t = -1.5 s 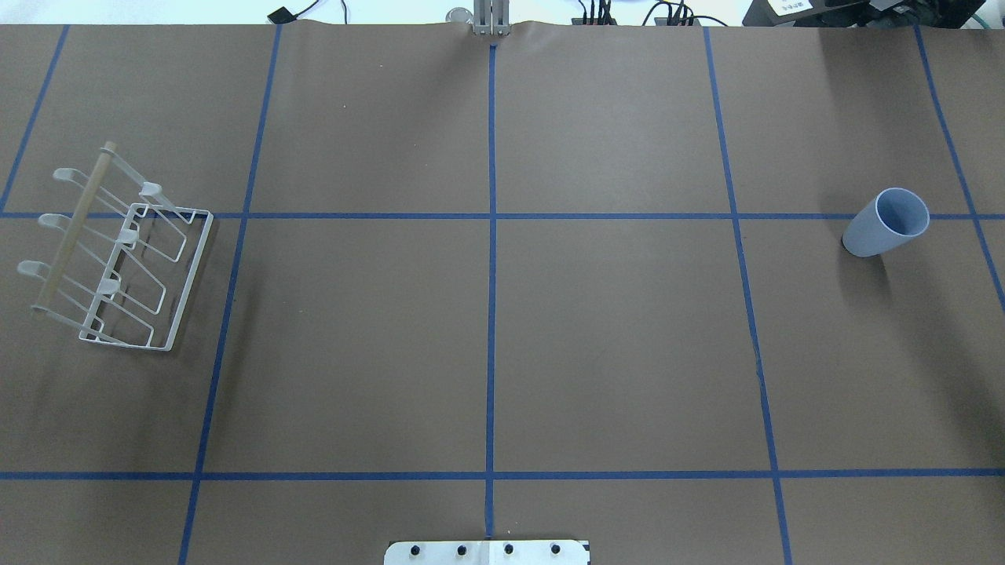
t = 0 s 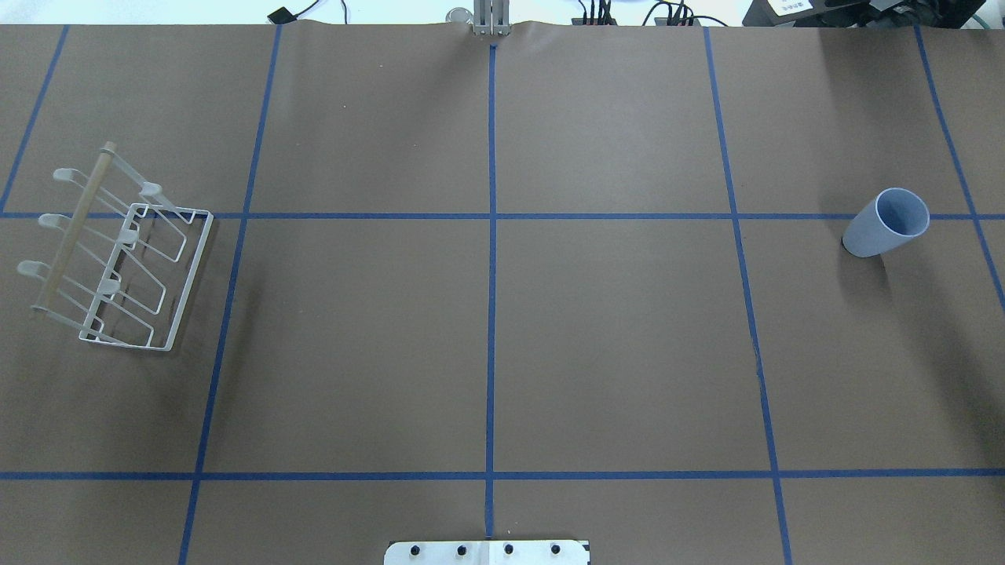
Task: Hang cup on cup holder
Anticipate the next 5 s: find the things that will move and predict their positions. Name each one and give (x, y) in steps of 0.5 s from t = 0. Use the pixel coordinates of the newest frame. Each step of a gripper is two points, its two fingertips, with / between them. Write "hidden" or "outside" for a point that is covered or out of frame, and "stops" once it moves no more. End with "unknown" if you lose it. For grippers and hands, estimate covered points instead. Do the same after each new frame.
light blue cup: (886, 223) (886, 223) (886, 223) (886, 223) (885, 223) (876, 220) (834, 172) (791, 125) (746, 93) (695, 100) (628, 151)
robot's left gripper: outside outside outside outside outside outside outside outside (28, 28)/(77, 7) (180, 56)/(211, 8) (302, 108)/(314, 37)
robot's right gripper: outside outside (937, 197)/(981, 186) (911, 204)/(955, 194) (898, 221)/(936, 213) (905, 213)/(911, 211) (878, 168)/(881, 167) (819, 121)/(821, 122) (784, 96)/(785, 97) (732, 114)/(732, 115) (656, 171)/(656, 173)

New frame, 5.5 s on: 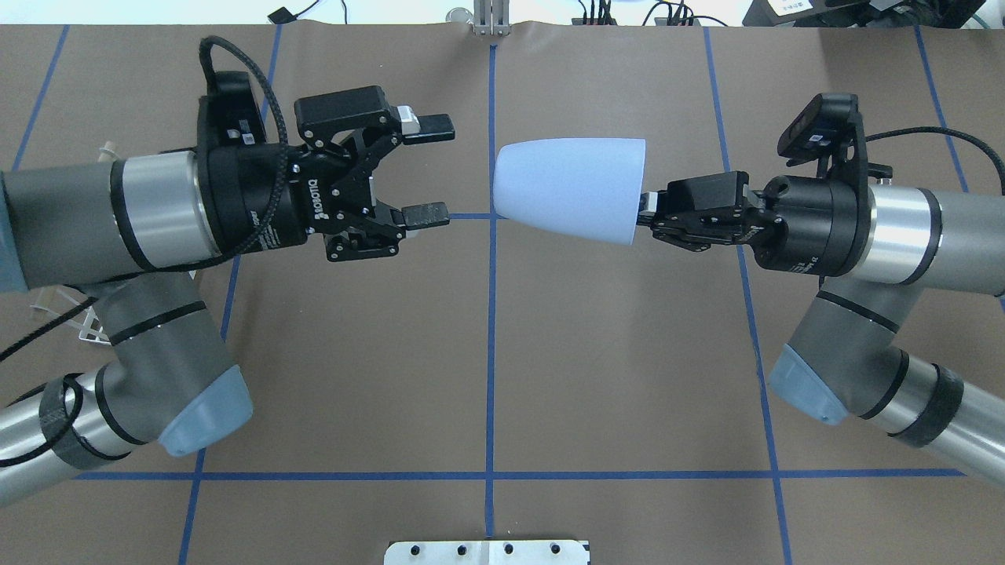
light blue cup: (572, 188) (556, 202) (537, 216) (517, 192) (497, 167) (473, 141) (358, 83) (243, 32) (131, 38) (103, 99) (114, 144)
robot's left gripper: (445, 207)/(449, 129) (478, 232)/(482, 154) (499, 242)/(507, 164) (502, 244)/(509, 171) (498, 239)/(501, 173) (439, 165)/(449, 98) (337, 92)/(362, 39) (198, 26)/outside (69, 7)/outside (46, 79)/(101, 78) (80, 130)/(134, 133)
robot's right gripper: (605, 204)/(604, 206) (591, 218)/(591, 220) (575, 232)/(574, 234) (573, 231)/(572, 235) (597, 213)/(591, 237) (677, 178)/(675, 201) (744, 93)/(774, 97) (846, 46)/(903, 39) (925, 101)/(991, 92) (992, 159)/outside (1002, 173)/outside

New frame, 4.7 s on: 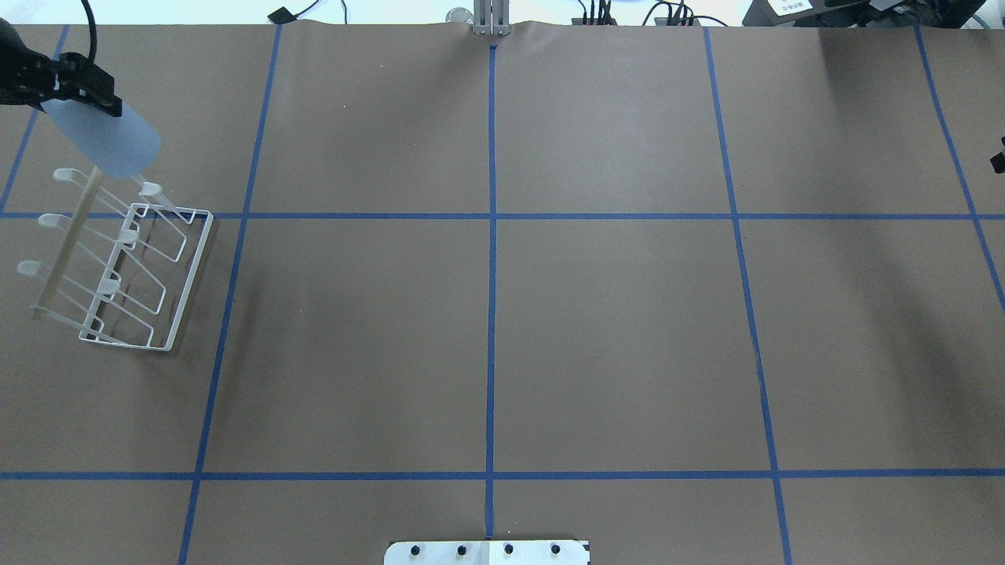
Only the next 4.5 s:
light blue cup: (104, 130) (120, 152) (132, 171) (143, 189) (167, 214) stops
robot's left gripper: (61, 107)/(116, 108) (85, 135)/(139, 139) (96, 149)/(149, 153) (100, 160)/(154, 165) (76, 161)/(146, 172) outside/(31, 151) outside outside outside outside
robot's right gripper: (998, 167)/outside (1002, 175)/outside (1000, 176)/outside (1002, 174)/outside outside outside outside outside stops

